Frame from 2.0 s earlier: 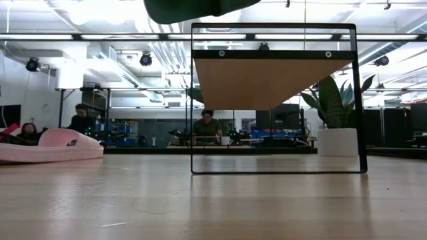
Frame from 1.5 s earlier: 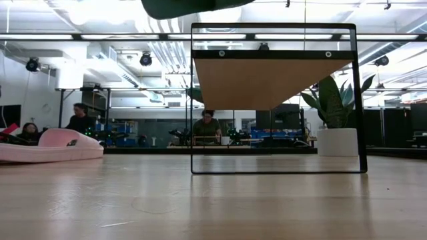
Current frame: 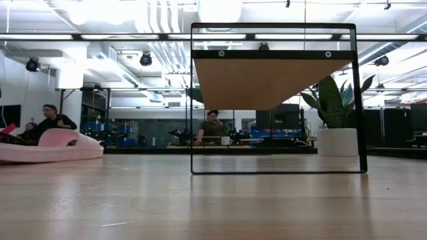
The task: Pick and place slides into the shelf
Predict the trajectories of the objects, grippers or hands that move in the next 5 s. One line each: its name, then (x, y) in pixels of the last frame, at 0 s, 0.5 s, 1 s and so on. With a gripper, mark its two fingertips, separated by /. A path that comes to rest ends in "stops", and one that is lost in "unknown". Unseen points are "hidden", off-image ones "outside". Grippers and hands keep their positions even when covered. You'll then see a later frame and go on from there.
dark green slide sandal: hidden hidden hidden hidden hidden hidden hidden hidden hidden (222, 7) (224, 27)
robot's left gripper: outside outside outside outside outside outside outside outside outside (200, 3)/(200, 4) (186, 40)/(186, 42)

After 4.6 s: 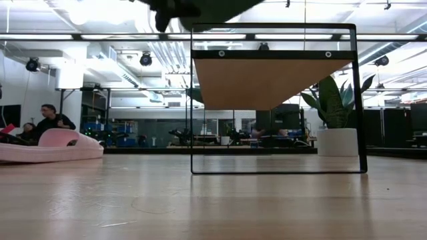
dark green slide sandal: (222, 7) (224, 32) (227, 58) (229, 76) (230, 81) (230, 82) (228, 82) (226, 86) (229, 87) stops
robot's left gripper: (197, 13)/(197, 14) (187, 43)/(187, 44) (190, 70)/(191, 71) (197, 77)/(197, 79) (198, 78)/(197, 83) (196, 75)/(195, 92) (187, 56)/(186, 71) (189, 59)/(187, 73) (191, 66)/(191, 82) (188, 58)/(189, 74) (179, 48)/(181, 62)
robot's right gripper: outside outside outside outside outside outside outside outside outside outside (265, 24)/(265, 24)

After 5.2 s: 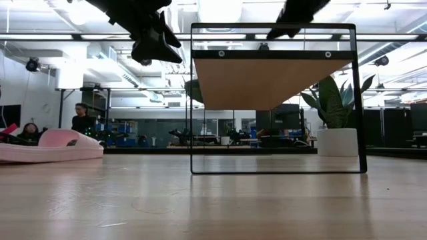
robot's left gripper: (179, 46)/(180, 60) (177, 45)/(178, 59) (175, 43)/(177, 57) (170, 44)/(171, 57) (165, 42)/(168, 55) (162, 46)/(164, 58) (141, 66)/(142, 76) (110, 95)/(106, 102) (79, 102)/(69, 112) (72, 115)/(56, 128) (71, 123)/(53, 139)
robot's right gripper: (269, 39)/(269, 39) (277, 63)/(277, 63) (281, 78)/(281, 78) (274, 77)/(274, 77) (274, 78)/(274, 78) (267, 64)/(266, 64) (265, 40)/(264, 42) (267, 47)/(265, 48) (269, 54)/(267, 55) (268, 51)/(266, 51) (270, 44)/(268, 44)

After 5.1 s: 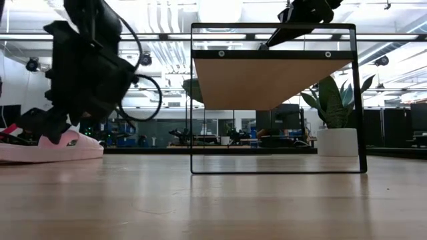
pink slide sandal: (48, 148) (48, 148) (48, 148) (48, 145) (53, 120) (85, 68) (113, 27) (141, 21) (159, 19) (175, 13) (184, 11)
robot's left gripper: (72, 125)/(55, 141) (70, 127)/(54, 143) (71, 131)/(59, 147) (67, 138)/(66, 139) (72, 116)/(72, 116) (102, 71)/(102, 71) (146, 26)/(146, 26) (169, 15)/(169, 15) (185, 9)/(185, 9) outside outside
robot's right gripper: (270, 44)/(268, 44) (271, 44)/(268, 45) (273, 46)/(270, 47) (273, 46)/(270, 47) (273, 45)/(271, 45) (280, 14)/(276, 16) outside outside outside outside outside

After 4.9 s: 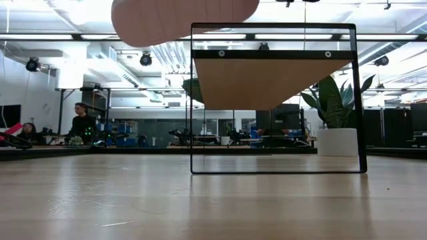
pink slide sandal: (183, 12) (184, 8) (218, 18) (248, 29) (261, 38) (268, 42) (268, 41) stops
robot's left gripper: outside outside outside outside outside outside outside outside outside (171, 1)/outside (170, 3)/(162, 0)
robot's right gripper: outside outside outside (309, 9)/(307, 8) (323, 43)/(321, 41) (329, 48)/(326, 46) (335, 43)/(316, 37) (336, 19)/(312, 26) (363, 2)/(326, 18) outside outside

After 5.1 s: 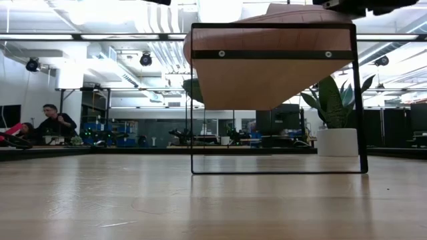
robot's left gripper: (170, 3)/(163, 0) (170, 3)/(163, 0) (170, 3)/(162, 0) (169, 29)/(162, 30) (170, 32)/(163, 33) (172, 32)/(165, 35) (176, 42)/(171, 46) (176, 43)/(171, 48) (176, 46)/(171, 51) (173, 51)/(168, 57) (173, 50)/(168, 55)
robot's right gripper: (349, 4)/(340, 7) (344, 20)/(344, 20) (325, 0)/(325, 0) (305, 39)/(305, 39) (308, 59)/(307, 59) (314, 66)/(314, 66) (320, 66)/(320, 66) (305, 55)/(305, 55) (284, 59)/(284, 59) (268, 64)/(268, 64) (267, 55)/(267, 55)

